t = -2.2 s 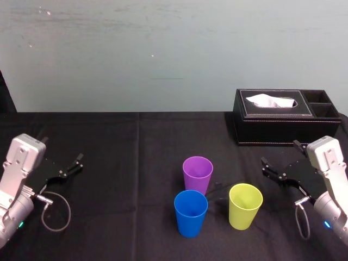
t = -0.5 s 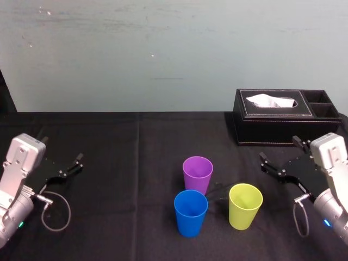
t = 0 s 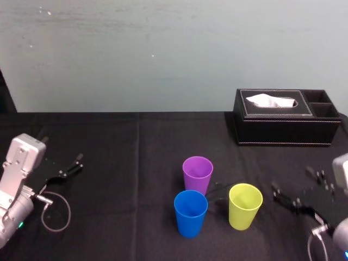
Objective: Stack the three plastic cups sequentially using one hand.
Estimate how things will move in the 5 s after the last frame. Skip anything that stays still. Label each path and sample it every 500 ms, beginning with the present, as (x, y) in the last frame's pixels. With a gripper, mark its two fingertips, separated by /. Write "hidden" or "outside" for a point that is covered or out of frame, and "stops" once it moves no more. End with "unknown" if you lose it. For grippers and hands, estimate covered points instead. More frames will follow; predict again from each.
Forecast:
yellow-green plastic cup: (245, 206) (245, 206) (245, 206) (245, 206) (245, 206) (245, 206) (245, 206) (244, 206) (243, 206) (244, 205) (243, 187)
robot's right gripper: (274, 183)/(305, 169) (269, 218)/(300, 204) (248, 228)/(277, 213) (235, 224)/(263, 209) (231, 218)/(259, 203) (227, 212)/(255, 198) (223, 211)/(251, 197) (223, 211)/(251, 197) (224, 210)/(250, 197) (227, 208)/(247, 198) (227, 192)/(247, 182)

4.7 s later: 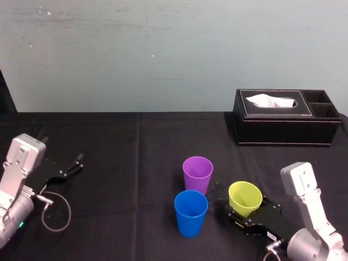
yellow-green plastic cup: (244, 204) (241, 175) (227, 143) (212, 140) (206, 144) (202, 149) (200, 152) (200, 154) (198, 167) (197, 173) (197, 173)
robot's right gripper: (227, 206)/(248, 196) (224, 177)/(245, 167) (209, 145)/(229, 135) (195, 143)/(214, 133) (190, 146)/(208, 137) (185, 151)/(203, 142) (184, 154)/(202, 145) (184, 156)/(202, 147) (183, 158)/(204, 147) (181, 159)/(206, 146) (185, 158)/(210, 143)

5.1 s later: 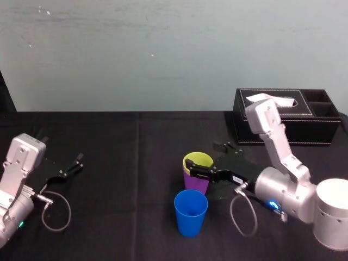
robot's right gripper: (187, 161)/(213, 146) (215, 195)/(242, 178) (223, 234)/(248, 216) (206, 242)/(230, 219) (196, 231)/(221, 209) (185, 229)/(209, 206) (181, 225)/(205, 203) (176, 223)/(200, 202) (172, 220)/(196, 199) (170, 219)/(194, 198) (171, 218)/(193, 199)

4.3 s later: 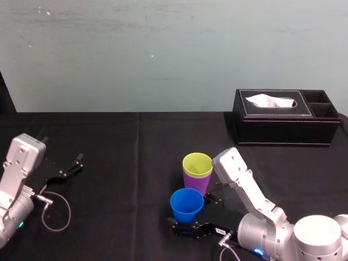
blue plastic cup: (186, 211) (187, 208) (188, 205) (189, 196) (192, 165) (195, 141) (200, 142) (200, 145) (200, 148) (199, 152) (199, 154)
robot's right gripper: (169, 219)/(193, 199) (170, 219)/(194, 198) (173, 216)/(191, 201) (172, 198)/(190, 184) (170, 156)/(189, 141) (180, 144)/(199, 131) (184, 145)/(203, 133) (184, 147)/(202, 136) (185, 150)/(203, 139) (184, 154)/(202, 143) (184, 154)/(202, 143)

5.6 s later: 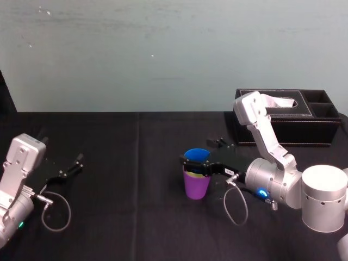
robot's right gripper: (181, 156)/(206, 141) (188, 144)/(215, 130) (224, 134)/(255, 128) (235, 158)/(265, 156) stops

